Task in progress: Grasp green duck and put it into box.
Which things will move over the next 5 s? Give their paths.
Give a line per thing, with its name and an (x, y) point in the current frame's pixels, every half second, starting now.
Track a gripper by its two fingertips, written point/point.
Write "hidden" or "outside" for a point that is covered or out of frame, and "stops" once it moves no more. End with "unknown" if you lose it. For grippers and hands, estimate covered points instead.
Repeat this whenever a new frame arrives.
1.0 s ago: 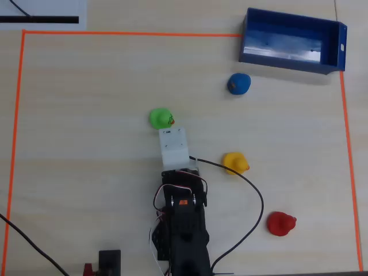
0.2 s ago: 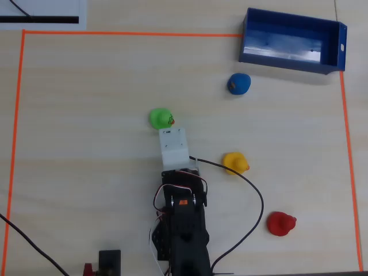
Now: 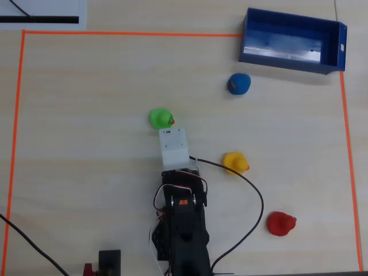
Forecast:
green rubber duck: (162, 118) (162, 118) (162, 118) (162, 118) (162, 118) (162, 117) (163, 116) (170, 113) (208, 64) (229, 48) (244, 42)
gripper: (173, 173)/(175, 173) (173, 173)/(175, 173) (173, 173)/(175, 173) (175, 173)/(176, 173) (157, 108)/(180, 103) (171, 118)/(193, 112) (172, 119)/(194, 113) (176, 114)/(186, 112) (205, 61)/(210, 61) (299, 15)/(303, 18) (285, 17)/(287, 20)

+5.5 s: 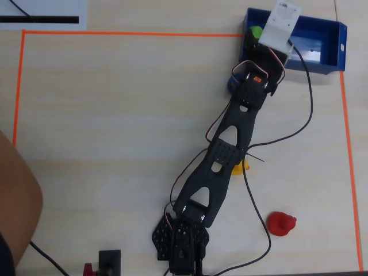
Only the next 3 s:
green rubber duck: (259, 36) (256, 43) (254, 44) stops
gripper: (272, 36)/(294, 49) (270, 19)/(278, 51) (190, 139)/(220, 139) (172, 174)/(198, 169) (171, 173)/(197, 171) stops

